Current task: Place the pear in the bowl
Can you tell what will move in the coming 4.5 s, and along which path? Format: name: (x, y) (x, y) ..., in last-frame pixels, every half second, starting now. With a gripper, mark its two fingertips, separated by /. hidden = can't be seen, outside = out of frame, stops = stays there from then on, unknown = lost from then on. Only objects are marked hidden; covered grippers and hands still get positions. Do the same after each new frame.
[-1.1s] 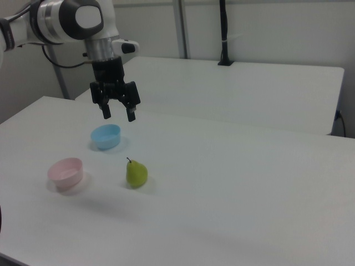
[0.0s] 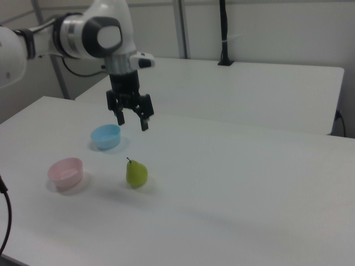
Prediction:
green pear: (136, 173) (136, 173) (136, 173) (137, 165) (136, 156) (105, 148) (74, 140) (68, 148) (70, 163) (70, 166)
gripper: (145, 130)/(123, 125) (147, 150)/(127, 146) (142, 170)/(121, 168) (146, 177)/(130, 176) (146, 157)/(131, 157) (122, 133)/(106, 131) (80, 135)/(64, 135) (70, 163)/(55, 164) (80, 163)/(60, 165) (88, 139)/(69, 139)

